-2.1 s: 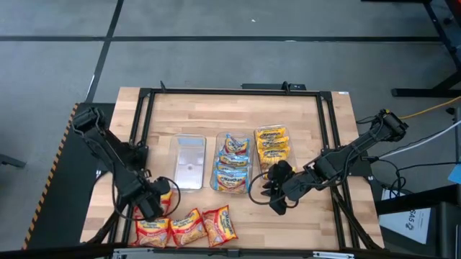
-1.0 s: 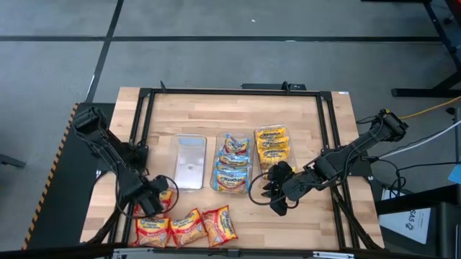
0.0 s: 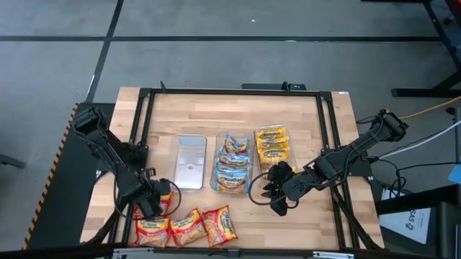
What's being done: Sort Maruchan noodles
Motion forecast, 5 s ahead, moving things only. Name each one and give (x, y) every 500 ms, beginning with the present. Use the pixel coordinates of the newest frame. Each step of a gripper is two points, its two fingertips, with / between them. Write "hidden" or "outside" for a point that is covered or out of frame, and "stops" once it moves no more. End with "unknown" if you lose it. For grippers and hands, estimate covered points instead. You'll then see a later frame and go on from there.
red noodle packet: (153, 204) (154, 203) (154, 203) (154, 202) (153, 204) (148, 196) (162, 183) (175, 169) (182, 166) (188, 167) (190, 174)
robot's left gripper: (157, 192)/(158, 197) (155, 188)/(156, 194) (158, 190)/(158, 196) (157, 194)/(157, 195) (153, 193)/(153, 193) (145, 189)/(145, 189) (163, 175)/(163, 175) (171, 162)/(171, 162) (182, 162)/(182, 162) (186, 163)/(186, 163) (188, 171)/(188, 171)

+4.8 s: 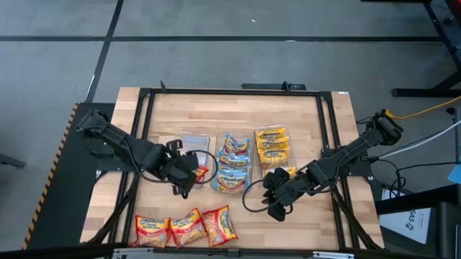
yellow noodle packet: (279, 173) (279, 173) (279, 173) (279, 173) (279, 173) (279, 173) (279, 173) (279, 173) (279, 173) (280, 176) (281, 182)
robot's left gripper: (188, 167)/(188, 167) (187, 180)/(187, 180) (187, 188)/(187, 188) (185, 188)/(186, 191) (189, 177)/(190, 180) (178, 150)/(178, 153) (179, 139)/(179, 142) (190, 141)/(190, 143) stops
robot's right gripper: (262, 202)/(264, 197) (263, 203)/(264, 197) (263, 203)/(264, 198) (263, 204)/(264, 198) (263, 204)/(264, 198) (261, 182)/(263, 176) (301, 105)/(306, 101) (277, 137)/(279, 133) (281, 158)/(283, 154) (287, 171)/(290, 168) (288, 184)/(291, 180)

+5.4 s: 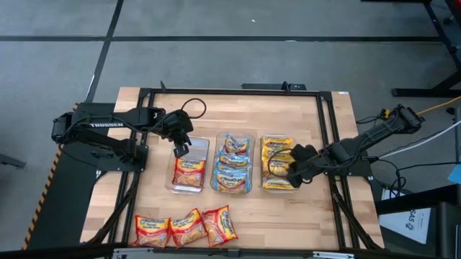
red noodle packet: (189, 173) (189, 173) (189, 173) (188, 173) (188, 173) (188, 173) (188, 173) (188, 172) (188, 171) (188, 170) (189, 162)
robot's left gripper: (189, 139)/(190, 141) (190, 149)/(191, 151) (190, 159)/(190, 162) (191, 161)/(191, 163) (191, 165)/(191, 167) (193, 160)/(193, 160) (188, 160)/(189, 164) (189, 158)/(190, 163) (186, 161)/(186, 166) (187, 163)/(187, 164) (189, 156)/(189, 156)
robot's right gripper: (286, 171)/(289, 167) (288, 131)/(291, 127) (291, 132)/(294, 128) (292, 133)/(295, 128) (292, 135)/(294, 131) (294, 136)/(297, 131) stops

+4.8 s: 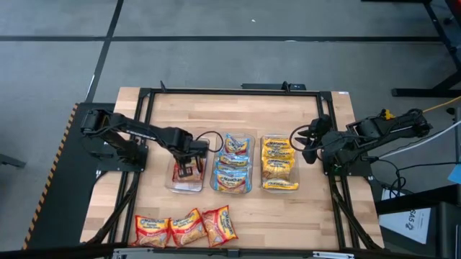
red noodle packet: (189, 168) (190, 153) (192, 147) stops
robot's left gripper: (186, 160)/(186, 160) (191, 148)/(191, 148) (191, 142)/(191, 142) (190, 142)/(190, 142) (189, 140)/(190, 142) (193, 160)/(194, 162) (163, 200)/(163, 203) (152, 219)/(152, 222) (152, 221)/(152, 224) (153, 225)/(153, 228) (151, 227)/(151, 227)
robot's right gripper: (295, 138)/(298, 134) (296, 138)/(299, 134) (296, 138)/(299, 134) (296, 138)/(299, 134) (296, 138)/(299, 134) (295, 138)/(298, 134) (294, 150)/(296, 146) (288, 171)/(289, 167) (291, 182)/(293, 178) stops

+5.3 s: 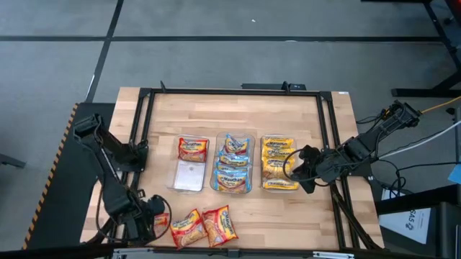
red noodle packet: (152, 225) (159, 199) (178, 169) (188, 156) (189, 158) (189, 162) stops
robot's left gripper: (149, 222)/(149, 222) (150, 199)/(150, 199) (177, 171)/(177, 171) (185, 150)/(185, 150) (186, 148)/(186, 148) (188, 153)/(188, 153) (189, 151)/(189, 152) (186, 153)/(187, 155) (180, 214)/(181, 216) (180, 223)/(182, 228) (184, 219)/(186, 223)

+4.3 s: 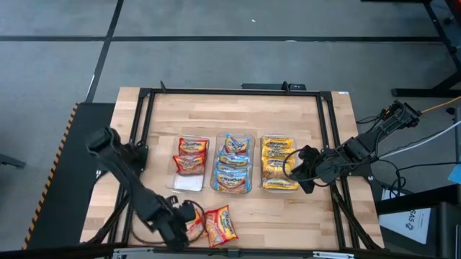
red noodle packet: (188, 229) (188, 230) (189, 230) (187, 228) (184, 223) (196, 202) (194, 178) (188, 170) (187, 171) (187, 173) (187, 176)
robot's left gripper: (185, 225)/(186, 228) (183, 219)/(185, 224) (183, 221)/(185, 226) (185, 224)/(185, 224) (180, 220)/(180, 220) (190, 198)/(190, 198) (195, 175)/(195, 175) (177, 164)/(177, 164) (186, 169)/(186, 169) (188, 168)/(188, 169) (194, 179)/(194, 181)

